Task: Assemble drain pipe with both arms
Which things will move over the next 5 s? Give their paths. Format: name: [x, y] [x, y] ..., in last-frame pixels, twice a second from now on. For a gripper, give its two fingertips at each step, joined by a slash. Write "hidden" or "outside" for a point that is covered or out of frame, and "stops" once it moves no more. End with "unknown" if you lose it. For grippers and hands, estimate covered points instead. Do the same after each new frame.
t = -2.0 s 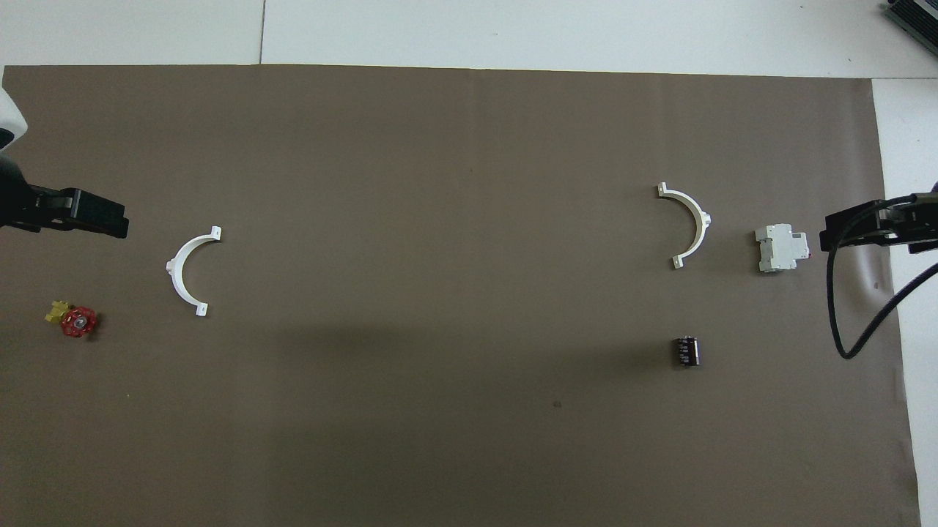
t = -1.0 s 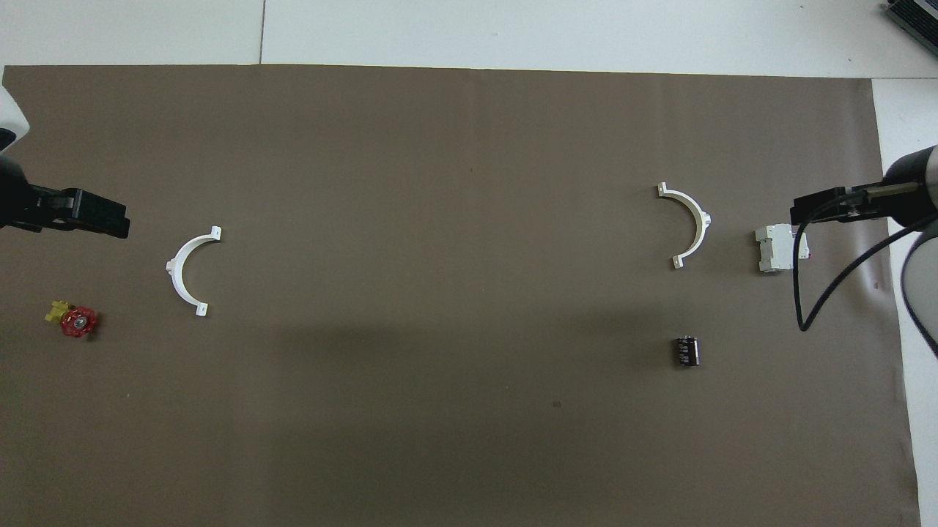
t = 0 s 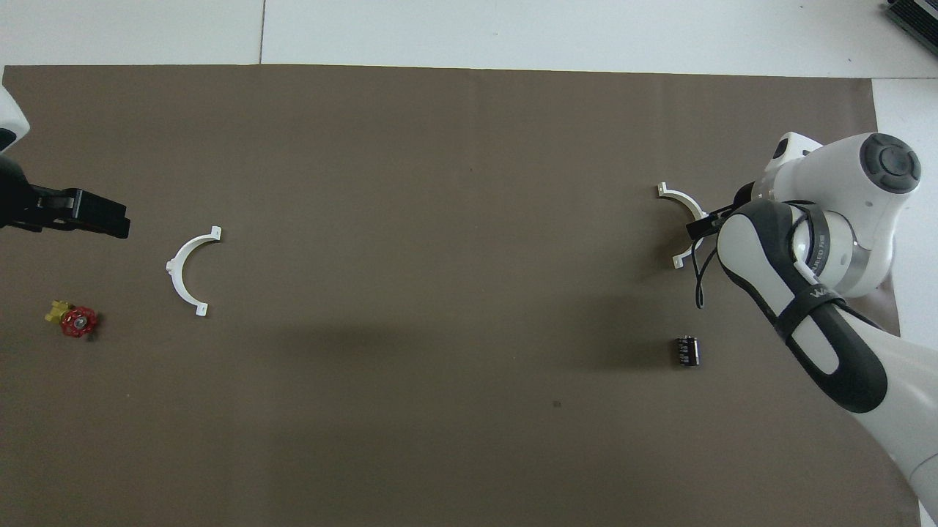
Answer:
white half-ring pipe clamp: [684, 225] [684, 225] [657, 211] [551, 224] [505, 247] [479, 260] stops
robot's left gripper: [115, 225]/[32, 220] [115, 225]/[32, 220] [115, 225]/[32, 220] [115, 225]/[32, 220] [115, 225]/[32, 220] [115, 225]/[32, 220] [115, 225]/[32, 220] [115, 225]/[32, 220] [115, 225]/[32, 220] [132, 234]/[55, 231] [147, 251]/[79, 259]
robot's right gripper: [728, 213]/[685, 231] [712, 216]/[692, 224] [688, 204]/[677, 206] [560, 230]/[548, 230] [498, 253]/[487, 254] [495, 258]/[484, 258] [499, 261]/[488, 261] [499, 261]/[488, 261] [511, 253]/[475, 252] [614, 224]/[550, 216] [812, 231]/[740, 220]

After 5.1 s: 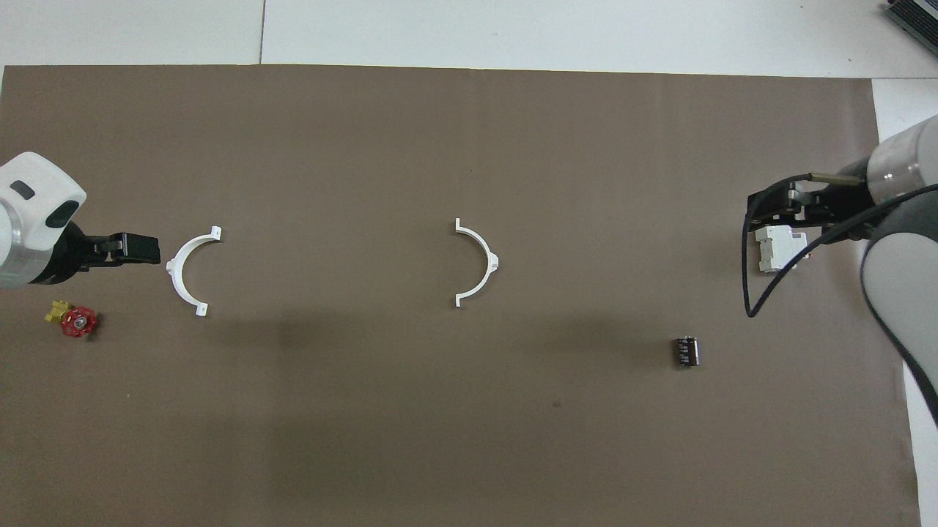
white half-ring pipe clamp: [193, 271] [193, 271] [193, 271] [193, 271] [193, 271] [193, 271] [196, 271] [222, 268] [291, 251] [368, 245] [402, 240]
robot's left gripper: [154, 258]/[89, 266] [178, 267]/[124, 285] [183, 268]/[132, 288] [196, 268]/[147, 288] [195, 269]/[148, 288] [195, 271]/[151, 289] [178, 280]/[175, 281] [197, 275]/[193, 276] [284, 261]/[280, 263] [370, 260]/[367, 263] [401, 252]/[398, 255]
robot's right gripper: [841, 238]/[768, 227] [902, 245]/[823, 237] [926, 254]/[840, 250] [904, 254]/[822, 250] stops

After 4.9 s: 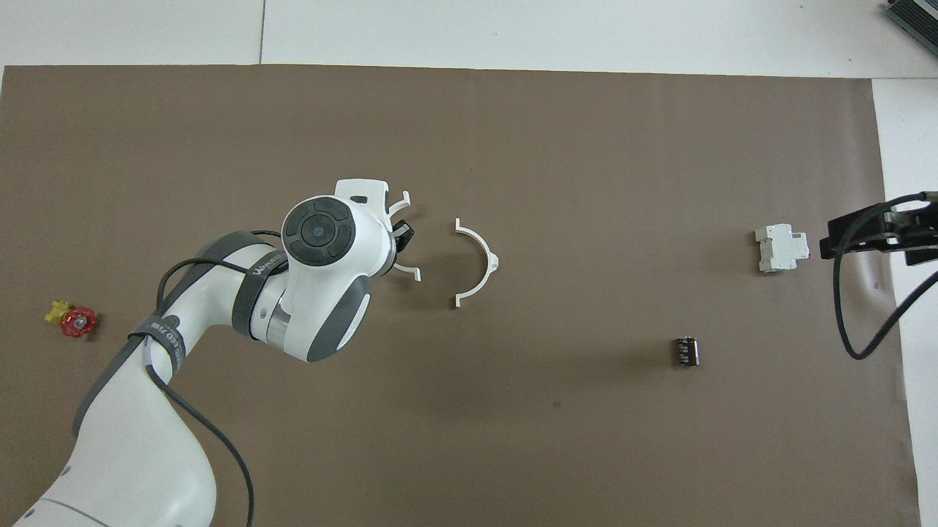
white half-ring pipe clamp: [397, 237] [421, 249] [423, 251] [421, 259] [422, 261] [424, 262] [427, 263] stops
robot's left gripper: [395, 250]/[392, 253] [414, 261]/[411, 263] [416, 263]/[413, 265] [416, 272]/[413, 275] [417, 274]/[414, 277] [418, 275]/[415, 277] [423, 277]/[420, 279] stops

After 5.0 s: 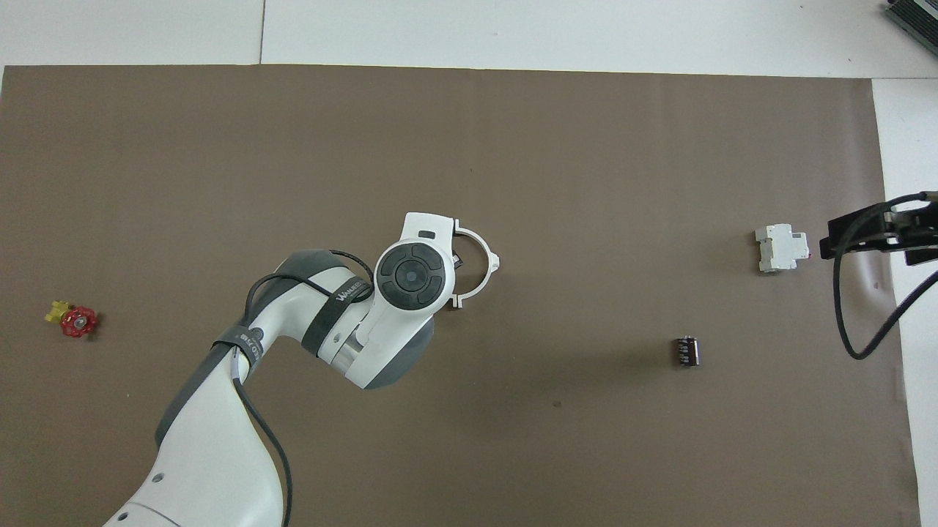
robot's left gripper: [428, 275]/[425, 278] [427, 275]/[424, 277] [427, 274]/[424, 277] [439, 264]/[409, 286] [439, 263]/[408, 287] [434, 249]/[392, 281] [341, 216]/[286, 246] [203, 213]/[132, 233] [123, 224]/[45, 244] [82, 238]/[2, 251] [116, 255]/[41, 261]
robot's right gripper: [910, 255]/[828, 249] [910, 255]/[828, 249] [910, 255]/[828, 249] [910, 255]/[828, 249] [910, 255]/[828, 249] [910, 255]/[828, 249] [910, 255]/[828, 249] [910, 255]/[828, 249] [910, 255]/[828, 249] [915, 249]/[832, 244] [932, 231]/[847, 235]

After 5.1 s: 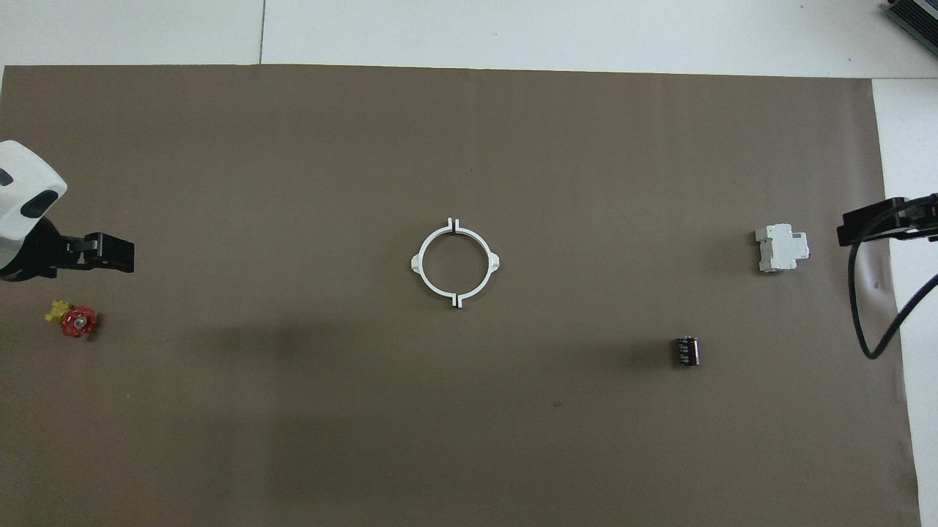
robot's left gripper: [122, 262]/[49, 268] [128, 269]/[58, 273] [118, 264]/[43, 271] [117, 266]/[43, 274] [117, 267]/[41, 274] [102, 273]/[21, 279] [98, 261]/[16, 268] [100, 261]/[20, 268] [104, 257]/[24, 263] [108, 242]/[28, 248] [108, 239]/[28, 245]

